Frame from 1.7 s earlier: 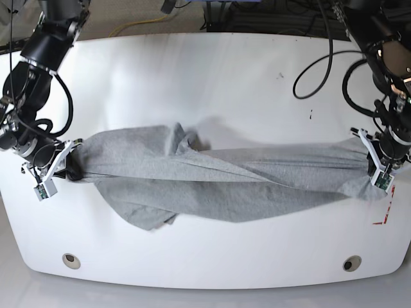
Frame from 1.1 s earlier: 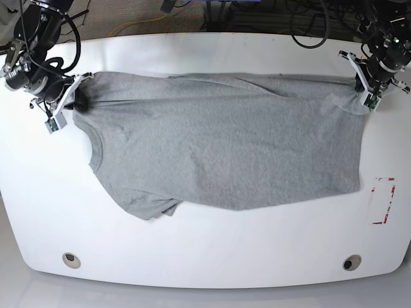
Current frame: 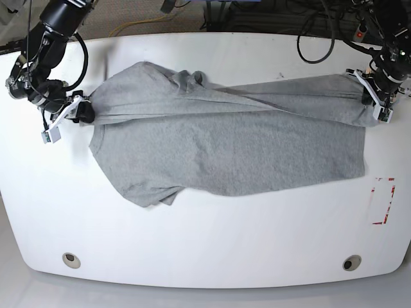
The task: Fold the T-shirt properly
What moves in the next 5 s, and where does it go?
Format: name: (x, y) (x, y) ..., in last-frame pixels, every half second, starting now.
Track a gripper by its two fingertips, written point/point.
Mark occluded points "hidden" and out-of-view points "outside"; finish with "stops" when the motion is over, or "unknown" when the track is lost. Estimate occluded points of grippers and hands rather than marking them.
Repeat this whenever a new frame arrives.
gray T-shirt with black lettering: (223, 133) (222, 133) (221, 133) (221, 133) (221, 134) (219, 135) (218, 137) (221, 137) (223, 137) (222, 131) (221, 124)
robot's left gripper: (370, 107)/(368, 106) (372, 109)/(356, 103) (371, 105)/(355, 100) (361, 109)/(346, 104) (352, 108)/(340, 104) (351, 109)/(339, 104) (349, 109)/(338, 105) (352, 112)/(340, 108) (359, 128)/(345, 123) (366, 110)/(345, 103) (362, 99)/(353, 96)
robot's right gripper: (88, 122)/(82, 122) (91, 98)/(72, 98) (127, 75)/(110, 74) (140, 82)/(123, 80) (142, 88)/(138, 88) (118, 95)/(117, 95) (116, 144)/(115, 144) (95, 150)/(77, 150) (87, 117)/(68, 118) (100, 119)/(83, 119) (92, 107)/(91, 107)

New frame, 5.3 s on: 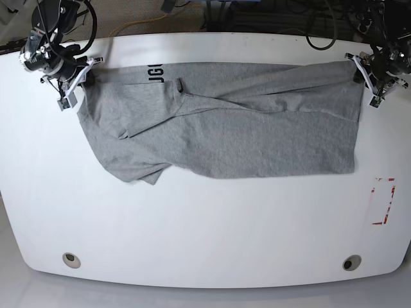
robot's left gripper: (366, 90)/(357, 86) (369, 99)/(352, 90) (368, 131)/(350, 122) (363, 129)/(345, 119) (364, 138)/(346, 129) (382, 163)/(355, 165) (351, 169)/(327, 172) (338, 170)/(337, 171) (348, 180)/(347, 180) (345, 165)/(343, 164) (353, 136)/(339, 132)
robot's right gripper: (90, 83)/(89, 83) (88, 80)/(66, 84) (103, 138)/(81, 144) (124, 168)/(105, 175) (125, 163)/(121, 164) (123, 163)/(123, 163) (124, 164)/(123, 164) (125, 169)/(125, 169) (102, 184)/(101, 184) (86, 161)/(86, 161) (99, 123)/(85, 128)

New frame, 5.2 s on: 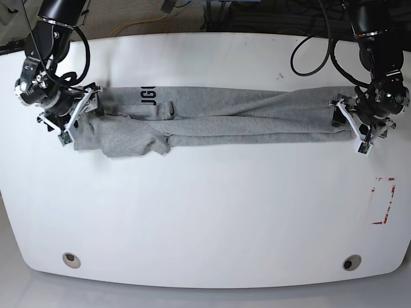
robot's left gripper: (358, 137)/(336, 130) (346, 155)/(323, 142) (335, 132)/(317, 121) (334, 131)/(318, 122) (332, 129)/(316, 120) (334, 130)/(319, 121) (341, 157)/(318, 146) (366, 134)/(346, 134) (360, 117)/(340, 117) (362, 114)/(342, 115) (350, 117)/(340, 117)
robot's right gripper: (100, 117)/(77, 126) (103, 148)/(79, 156) (119, 157)/(100, 160) (123, 160)/(122, 161) (105, 149)/(104, 149) (97, 125)/(78, 127) (116, 126)/(94, 131) (146, 116)/(127, 121) stops

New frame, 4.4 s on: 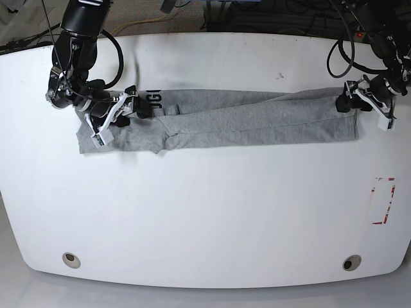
gray T-shirt with black lettering: (215, 120) (211, 121) (207, 122) (203, 123) (190, 123) (186, 123) (182, 122) stops
robot's left gripper: (362, 113)/(342, 114) (356, 118)/(339, 119) (346, 119)/(342, 118) (309, 142)/(306, 140) (247, 143)/(244, 139) (225, 141)/(220, 134) (206, 155)/(191, 132) (267, 156)/(251, 137) (297, 133)/(295, 131) (285, 129)/(282, 128) (280, 123)/(278, 122)
robot's right gripper: (147, 117)/(128, 122) (147, 117)/(128, 122) (147, 117)/(128, 122) (147, 117)/(128, 122) (147, 116)/(128, 122) (147, 117)/(128, 122) (148, 117)/(128, 122) (149, 124)/(128, 131) (84, 140)/(68, 135) (108, 138)/(95, 132) (112, 139)/(110, 139)

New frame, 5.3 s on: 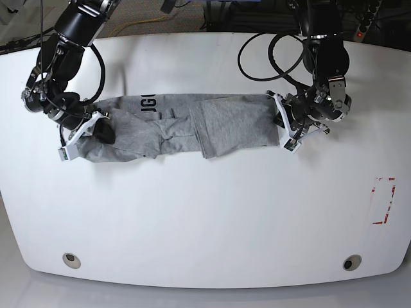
gray T-shirt with black lettering: (180, 126) (196, 128) (207, 127) (207, 127) (207, 125) (208, 122) (207, 122) (202, 124) (199, 126) stops
robot's left gripper: (279, 127)/(277, 126) (258, 124)/(256, 123) (258, 124)/(256, 122) (257, 124)/(256, 122) (257, 124)/(256, 123) (261, 125)/(259, 124) (294, 153)/(292, 151) (238, 146)/(236, 144) (262, 162)/(260, 160) (246, 157)/(244, 155) (216, 121)/(215, 119)
robot's right gripper: (111, 142)/(109, 142) (167, 144)/(165, 145) (202, 139)/(199, 141) (216, 137)/(202, 146) (246, 124)/(227, 141) (227, 126)/(207, 145) (200, 132)/(185, 143) (185, 150)/(176, 154) (173, 157)/(164, 162) (162, 166)/(152, 171) (159, 169)/(150, 173)

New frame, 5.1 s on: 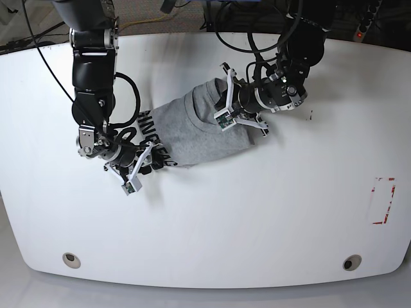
gray T-shirt with black lettering: (196, 126) (209, 136) (225, 135) (256, 135) (259, 138) (262, 141) (276, 142) (337, 132) (399, 123) (410, 122) (410, 122)
robot's left gripper: (218, 117)/(217, 115) (254, 152)/(252, 150) (255, 178)/(253, 176) (260, 174)/(258, 172) (283, 172)/(263, 160) (265, 167)/(240, 161) (273, 159)/(250, 152) (365, 153)/(345, 149) outside/(398, 135) (396, 170)/(371, 162) (339, 175)/(310, 169)
robot's right gripper: (159, 168)/(149, 171) (155, 150)/(146, 155) (171, 130)/(161, 136) (225, 105)/(218, 115) (210, 119)/(202, 128) (188, 132)/(178, 139) (182, 133)/(172, 140) (181, 138)/(171, 145) (175, 140)/(165, 148) (168, 142)/(158, 149) (157, 146)/(148, 154)

